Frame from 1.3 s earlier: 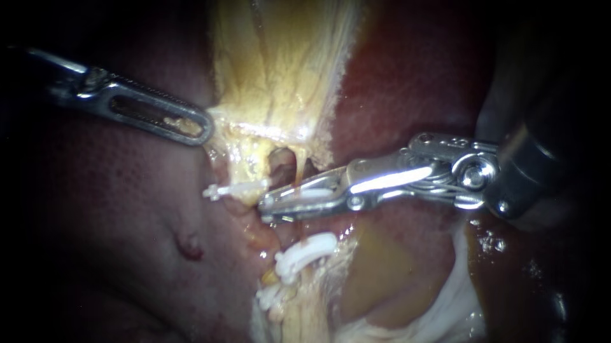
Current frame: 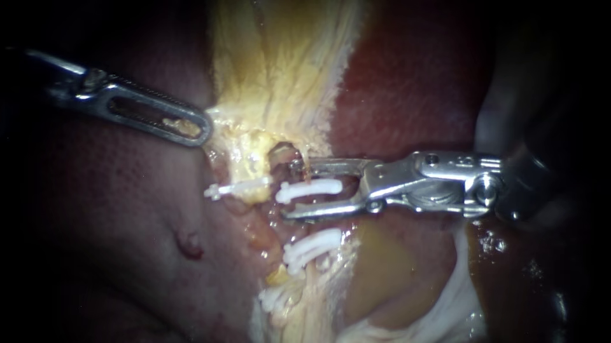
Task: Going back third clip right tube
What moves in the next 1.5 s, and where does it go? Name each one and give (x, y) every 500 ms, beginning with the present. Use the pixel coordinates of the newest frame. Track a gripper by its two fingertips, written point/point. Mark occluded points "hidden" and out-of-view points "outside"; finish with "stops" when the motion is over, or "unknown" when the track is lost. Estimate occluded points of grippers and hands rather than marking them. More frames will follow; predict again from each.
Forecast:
white surgical clip: (238, 190) (238, 190) (238, 190) (273, 202)
yellowish gallbladder: (277, 81) (277, 81) (277, 81) (293, 86)
left gripper: (209, 131)/(206, 134) (208, 131)/(205, 135) (209, 131)/(206, 135) (257, 152)/(253, 155)
right gripper: (287, 165)/(284, 215) (346, 165)/(346, 224) (377, 155)/(379, 219) (381, 159)/(382, 222)

